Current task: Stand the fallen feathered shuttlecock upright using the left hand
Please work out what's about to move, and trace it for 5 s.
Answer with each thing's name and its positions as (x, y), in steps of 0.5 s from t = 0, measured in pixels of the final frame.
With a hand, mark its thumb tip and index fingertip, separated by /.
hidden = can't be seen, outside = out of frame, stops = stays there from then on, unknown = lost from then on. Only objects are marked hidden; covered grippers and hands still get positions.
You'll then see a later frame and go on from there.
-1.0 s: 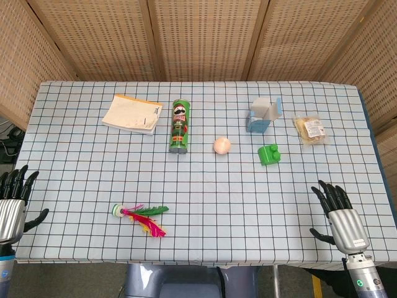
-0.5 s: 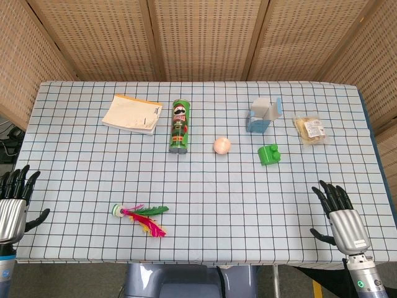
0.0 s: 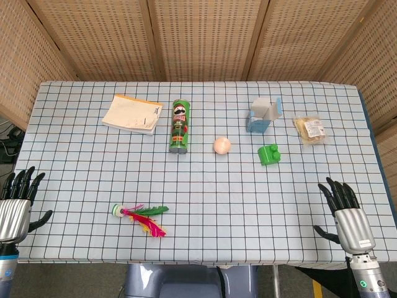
colourful feathered shuttlecock: (141, 217) (141, 217) (141, 217) (141, 217) (141, 217) (141, 217) (141, 217) (141, 217) (141, 217) (138, 206) (133, 192)
left hand: (51, 211)/(44, 173) (66, 216)/(67, 180) (90, 224)/(99, 203) (115, 228)/(123, 213) (138, 234)/(148, 220) (146, 237)/(158, 225) (151, 234)/(160, 224) (156, 232)/(162, 226) (156, 230)/(161, 225) (142, 209)/(148, 202) (132, 194)/(136, 186)
right hand: (314, 226)/(318, 184) (316, 225)/(321, 183) (317, 225)/(323, 183) (318, 223)/(325, 181) (319, 222)/(328, 180) stops

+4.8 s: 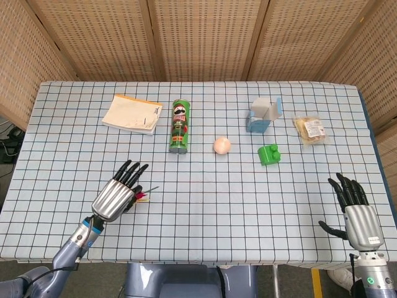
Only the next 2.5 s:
colourful feathered shuttlecock: (134, 196) (131, 187) (132, 184) (138, 180) (141, 175) (135, 174)
left hand: (135, 198)/(140, 191) (128, 188)/(131, 179) (126, 184)/(130, 176) (129, 182)/(132, 173) (129, 182)/(133, 167) (120, 186)/(127, 153)

